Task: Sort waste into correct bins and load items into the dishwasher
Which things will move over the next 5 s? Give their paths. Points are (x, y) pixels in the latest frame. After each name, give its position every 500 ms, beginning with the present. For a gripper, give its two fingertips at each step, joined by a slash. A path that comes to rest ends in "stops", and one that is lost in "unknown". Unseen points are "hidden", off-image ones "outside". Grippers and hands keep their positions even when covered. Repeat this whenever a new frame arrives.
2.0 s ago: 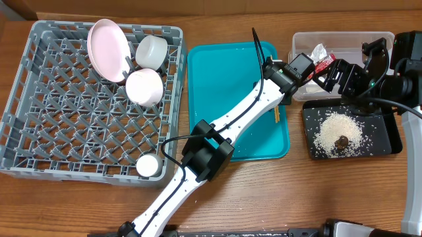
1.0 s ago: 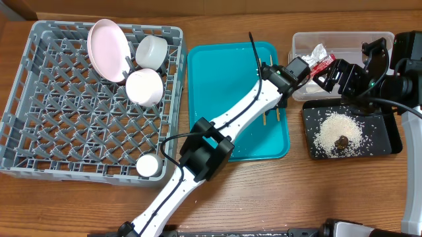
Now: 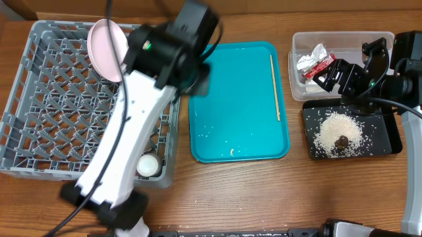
wooden chopstick: (275, 88) (275, 88) (275, 88) (275, 88) (275, 88) (275, 88) (275, 88) (275, 88) (273, 88) (269, 89) (265, 90)
robot's left gripper: (181, 89)/(182, 89) (160, 107)/(160, 107) (158, 108)/(163, 109) (158, 81)/(183, 83) (241, 67)/(274, 68) (260, 89)/(284, 91) (255, 94)/(277, 94) (258, 98)/(279, 99) (256, 98)/(276, 99) (258, 98)/(277, 101) (260, 103)/(260, 103)

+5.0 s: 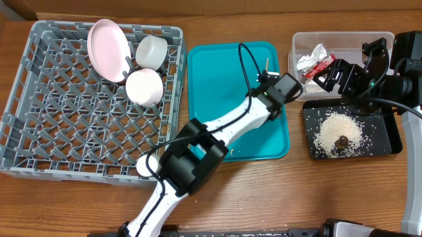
wooden chopstick: (265, 90) (244, 80) hidden hidden hidden hidden hidden hidden hidden hidden hidden
robot's left gripper: (260, 103)/(260, 103) (212, 71)/(212, 71) (158, 74)/(158, 74) (153, 81)/(176, 85) (153, 69)/(183, 73) (181, 55)/(220, 67) stops
robot's right gripper: (314, 79)/(342, 94) (314, 79)/(342, 94) (314, 79)/(342, 94) (314, 79)/(342, 94) (314, 79)/(342, 94) (314, 79)/(342, 94) (301, 88)/(334, 94) (324, 103)/(365, 99) (301, 131)/(333, 125) (300, 135)/(332, 132) (301, 135)/(332, 132)

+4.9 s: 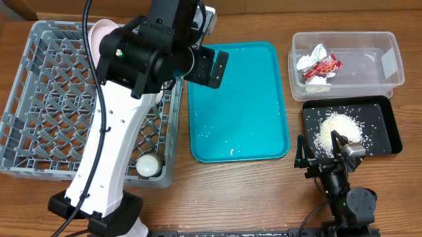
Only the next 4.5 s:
robot's left gripper: (183, 56)/(222, 68) (183, 57)/(222, 68) (177, 33)/(220, 45) (120, 79)/(162, 83) (117, 123)/(156, 127) (123, 130)/(160, 134) (118, 136)/(154, 137) (120, 139)/(156, 140) stops

